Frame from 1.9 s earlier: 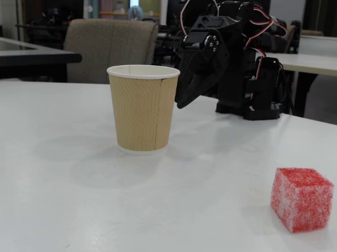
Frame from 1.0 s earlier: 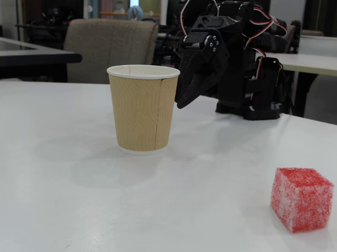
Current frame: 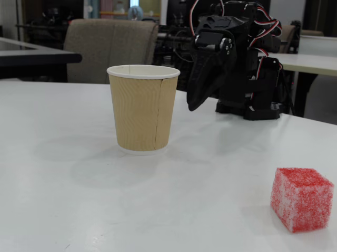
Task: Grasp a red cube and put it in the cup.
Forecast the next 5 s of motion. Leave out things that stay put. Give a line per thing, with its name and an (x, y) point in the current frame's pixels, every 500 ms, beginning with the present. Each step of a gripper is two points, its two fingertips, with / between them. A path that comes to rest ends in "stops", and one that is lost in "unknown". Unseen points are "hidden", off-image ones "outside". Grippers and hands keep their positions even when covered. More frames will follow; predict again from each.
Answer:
gripper: (190, 114)/(190, 114) (201, 114)/(201, 114) (254, 119)/(254, 119) (273, 114)/(273, 114) (283, 116)/(283, 116) (283, 115)/(283, 115) (285, 150)/(285, 150) (298, 177)/(318, 176) (280, 179)/(310, 179) (259, 182)/(302, 183) (261, 195)/(311, 196)

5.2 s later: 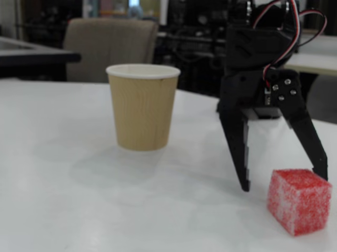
red sponge cube: (299, 201) (298, 201) (279, 201) (260, 202) (242, 203) (239, 203) (203, 202) (203, 202) (199, 202) (175, 200) (142, 196)
gripper: (261, 200)/(311, 201) (253, 198)/(312, 200) (239, 196)/(302, 198) (220, 200)/(282, 204) (196, 213)/(260, 220) (192, 213)/(256, 220) (185, 212)/(219, 217) (154, 209)/(226, 221) (144, 210)/(216, 224) (142, 212)/(189, 222) (142, 212)/(162, 216)

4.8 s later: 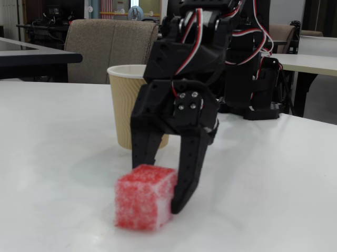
red sponge cube: (146, 197) (137, 194) (139, 155) (173, 101) (185, 56) (184, 40) (159, 30) hidden hidden hidden hidden
gripper: (142, 212)/(163, 216) (134, 208)/(152, 212) (136, 172)/(154, 175) (170, 114)/(188, 115) (179, 69)/(197, 69) (178, 53)/(194, 53) (152, 43)/(166, 42) (136, 42)/(147, 42) (134, 48)/(159, 48) (125, 30)/(126, 30) (137, 50)/(137, 50)

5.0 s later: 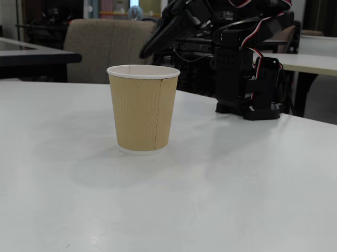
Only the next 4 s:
gripper: (137, 50)/(137, 50) (136, 46)/(136, 46) (146, 64)/(146, 64) (168, 95)/(168, 95) (180, 105)/(180, 105) (189, 122)/(189, 122) (183, 116)/(183, 116) (179, 110)/(179, 110) (179, 111)/(179, 111)

